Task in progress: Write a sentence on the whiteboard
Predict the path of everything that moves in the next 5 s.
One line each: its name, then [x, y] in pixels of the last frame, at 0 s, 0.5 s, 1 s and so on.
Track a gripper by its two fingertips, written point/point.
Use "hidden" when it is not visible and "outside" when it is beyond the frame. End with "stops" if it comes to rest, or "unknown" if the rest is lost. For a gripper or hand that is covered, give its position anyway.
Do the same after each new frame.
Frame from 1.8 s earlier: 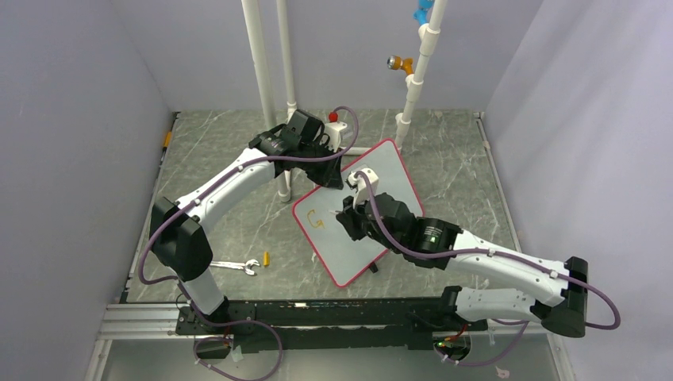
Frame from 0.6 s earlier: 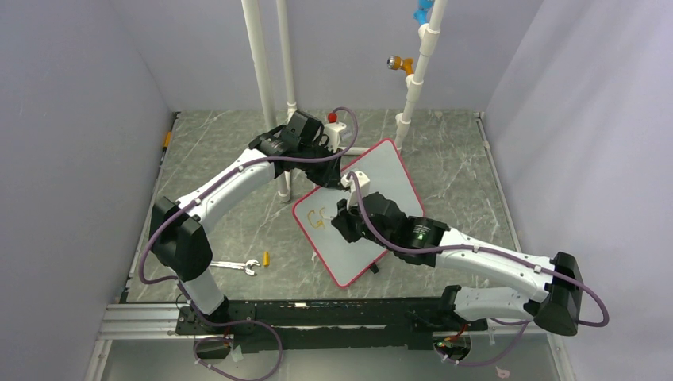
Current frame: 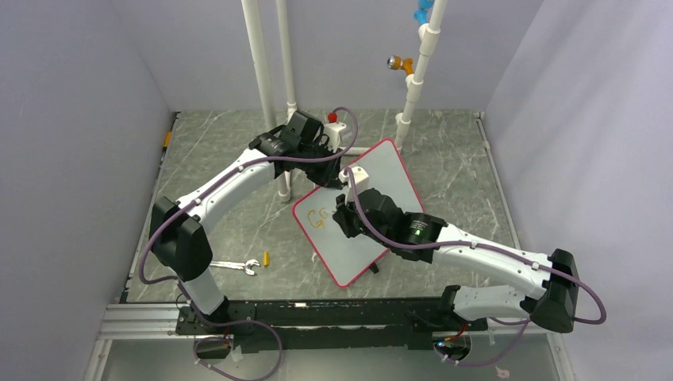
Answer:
robot's right gripper: [335, 214]/[338, 213] [334, 211]/[336, 210] [346, 205]/[348, 203] [348, 211]/[350, 209] [341, 213]/[344, 212] [339, 210]/[341, 209] [336, 211]/[338, 210] [340, 217]/[342, 216] [341, 212]/[343, 211] [336, 208]/[339, 206] [340, 207]/[343, 205]

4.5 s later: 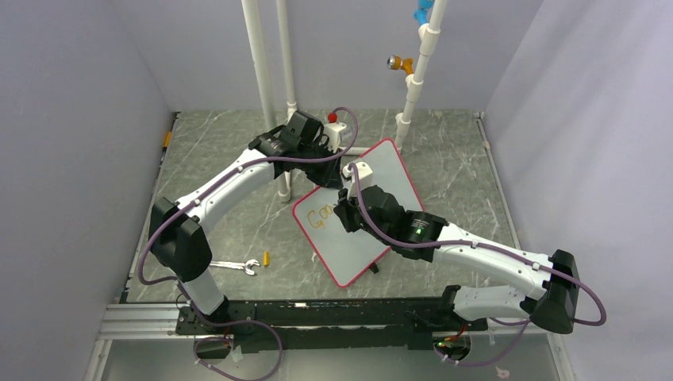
white marker pen: [342, 207] [344, 206] [347, 205] [349, 204] [347, 206] [349, 212] [349, 203] [344, 194] [346, 199] [353, 207] [360, 207]
robot's right gripper: [336, 208]/[339, 206] [340, 207]/[343, 205] [345, 205]/[348, 204] [344, 205]/[347, 204] [341, 206]/[344, 205] [345, 214]/[347, 212] [345, 204]/[348, 202] [340, 195]/[343, 194] [342, 198]/[345, 197] [348, 207]/[351, 206] [356, 209]/[359, 207]

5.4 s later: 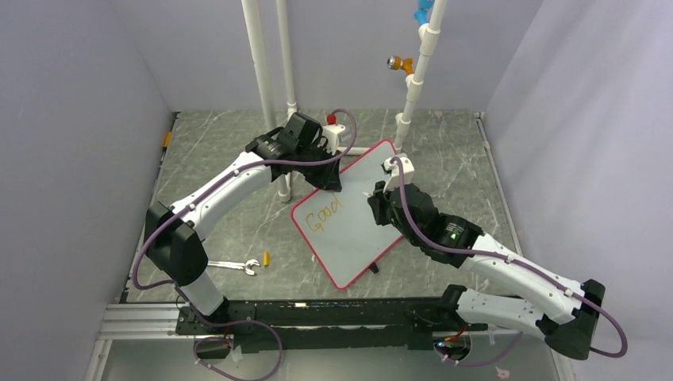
white marker pen: [374, 198] [372, 195] [370, 192] [368, 190] [366, 190] [364, 190] [366, 189] [367, 187] [367, 179] [373, 179] [371, 183]
robot's right gripper: [371, 198]/[374, 197] [386, 190]/[389, 189] [383, 191]/[386, 190] [366, 190]/[369, 189] [360, 188]/[363, 187] [363, 193]/[365, 192] [365, 197]/[368, 196] [363, 185]/[365, 184] [363, 180]/[366, 179] [370, 182]/[373, 181] [369, 183]/[371, 182]

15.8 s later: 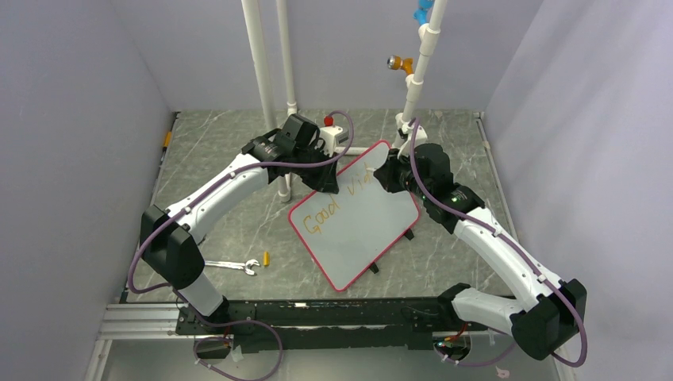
white marker pen: [380, 170] [378, 164] [376, 165] [376, 179] [378, 190] [377, 187] [376, 179] [379, 174] [382, 173] [384, 177] [386, 183]
robot's right gripper: [376, 172]/[379, 172] [373, 164]/[376, 163] [371, 165]/[374, 165] [374, 183]/[376, 183] [374, 192]/[377, 192] [380, 181]/[382, 180] [375, 179]/[377, 178] [376, 176]/[379, 176] [379, 174]/[382, 173] [383, 180]/[386, 180] [381, 185]/[384, 184]

